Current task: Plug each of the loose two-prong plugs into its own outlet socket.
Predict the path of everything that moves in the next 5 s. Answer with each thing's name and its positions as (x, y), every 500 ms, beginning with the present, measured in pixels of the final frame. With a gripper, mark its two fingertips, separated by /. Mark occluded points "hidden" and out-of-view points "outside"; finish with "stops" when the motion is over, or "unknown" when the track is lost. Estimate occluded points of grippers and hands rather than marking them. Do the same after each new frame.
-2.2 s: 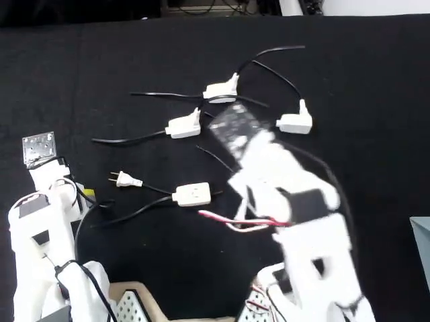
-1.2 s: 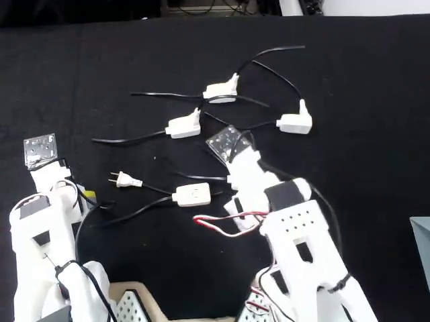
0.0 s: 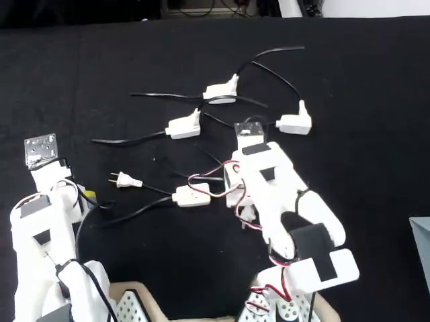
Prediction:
white two-prong plug with black cord: (247, 213) (239, 189) hidden hidden hidden (252, 217) (252, 223) (252, 225) (251, 226) (249, 217) (248, 215)
white outlet socket with black cord: hidden (242, 168) (238, 153) stops
right gripper: (243, 200)/(255, 195) (234, 180)/(245, 174) (235, 174)/(255, 165) (242, 203)/(261, 194) (240, 210)/(259, 201) (241, 214)/(259, 207) (243, 218)/(259, 211) (243, 220)/(258, 214) (243, 222)/(256, 217) (242, 213)/(253, 209) (241, 211)/(252, 207)

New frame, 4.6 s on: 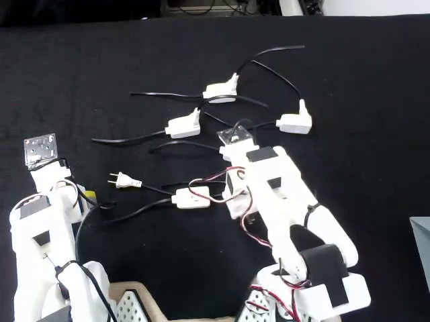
white two-prong plug with black cord: (249, 215) (248, 215) (248, 215) (247, 201) (246, 186) (243, 171) (228, 152) (198, 178) (181, 198) (185, 205) (188, 213)
left gripper: (83, 196)/(90, 195) (83, 196)/(90, 195) (83, 196)/(90, 195) (88, 194)/(94, 193) (92, 193)/(99, 192) (97, 182)/(104, 182) (107, 135)/(113, 134) (139, 147)/(144, 147) (161, 158)/(166, 159) (168, 168)/(172, 170) (175, 178)/(179, 181)
right gripper: (241, 211)/(252, 207) (241, 211)/(252, 207) (241, 211)/(252, 207) (241, 198)/(251, 194) (241, 186)/(251, 182) (237, 172)/(247, 168) (219, 152)/(230, 147) (190, 181)/(199, 171) (174, 201)/(181, 189) (177, 208)/(185, 197) (180, 216)/(188, 205)

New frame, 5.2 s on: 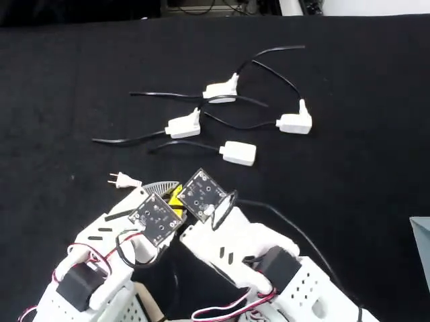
white two-prong plug with black cord: (189, 216) (218, 198) (246, 180) (272, 166) (289, 161) (295, 155) (297, 152) (297, 152) (297, 152) (294, 153) (286, 154)
white outlet socket with black cord: (238, 153) (238, 153) (238, 153) (238, 153) (238, 153) (238, 153) (238, 153) (238, 153) (235, 152) (223, 152) (206, 157)
left gripper: (177, 182)/(181, 186) (154, 176)/(159, 179) (130, 170)/(136, 172) (115, 166)/(122, 168) (158, 161)/(169, 167) (191, 158)/(203, 169) (206, 150)/(218, 161) (209, 143)/(218, 152) (206, 147)/(211, 152) (180, 151)/(185, 156) (149, 164)/(154, 169)
right gripper: (181, 219)/(189, 209) (201, 196)/(210, 188) (221, 173)/(231, 167) (242, 153)/(252, 150) (266, 150)/(276, 148) (276, 150)/(286, 148) (279, 150)/(290, 148) (279, 150)/(290, 148) (279, 150)/(290, 148) (277, 150)/(288, 148) (269, 150)/(280, 149)

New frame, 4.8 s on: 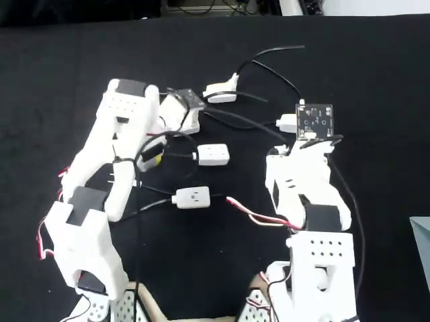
white two-prong plug with black cord: (290, 153) (280, 154) (266, 157) (234, 160) (206, 155) (202, 152) (198, 154) (200, 155) (199, 155) (196, 154) hidden
white outlet socket with black cord: (212, 155) (197, 161) (186, 166) (185, 167) (185, 167) (185, 167) (185, 168) (186, 168) (188, 168) (186, 168) (203, 149)
left gripper: (155, 154)/(159, 159) (140, 179)/(147, 185) (123, 200)/(131, 205) (101, 204)/(109, 204) (96, 210)/(103, 210) stops
right gripper: (273, 150)/(284, 148) (264, 152)/(275, 150) (250, 155)/(261, 152) (220, 160)/(230, 156) (196, 161)/(206, 155) (193, 159)/(203, 154) (188, 161)/(198, 155) (191, 162)/(201, 156) (192, 163)/(202, 157) (189, 163)/(199, 156) (207, 142)/(218, 137)

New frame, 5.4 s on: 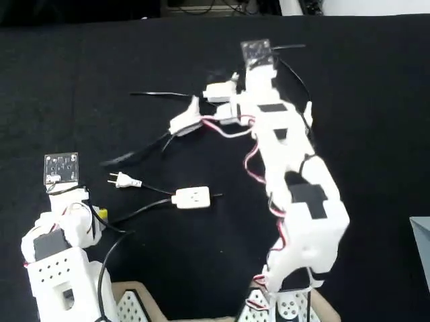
white two-prong plug with black cord: (126, 180) (126, 180) (126, 180) (126, 180) (126, 180) (125, 178) (133, 159) (139, 146) stops
left gripper: (97, 213)/(104, 213) (97, 213)/(104, 213) (92, 212)/(99, 211) (70, 209)/(77, 207) stops
right gripper: (239, 106)/(250, 103) (242, 101)/(254, 98) (217, 119)/(239, 110) (164, 181)/(180, 166) (144, 194)/(157, 178) (142, 190)/(150, 181) (143, 166)/(150, 160) (157, 154)/(166, 145) (178, 160)/(191, 146) (167, 177)/(181, 163) (169, 178)/(181, 165)

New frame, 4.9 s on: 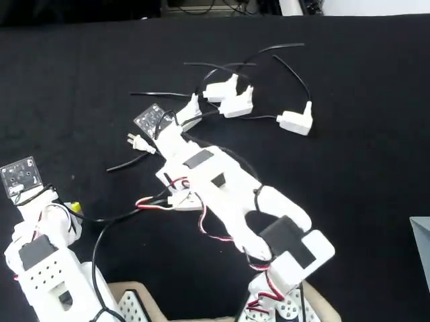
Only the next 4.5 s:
white two-prong plug with black cord: (141, 144) (140, 143) (175, 138) (233, 147) (224, 175) (204, 177) (191, 178) (193, 177) (197, 171) (203, 157)
right gripper: (168, 180)/(182, 166) (172, 170)/(179, 164) (194, 153)/(202, 148) (248, 160)/(258, 157) (237, 182)/(253, 176) (221, 177)/(239, 169) (202, 177)/(221, 167) (188, 180)/(204, 171) (190, 174)/(202, 167) (198, 161)/(209, 154)

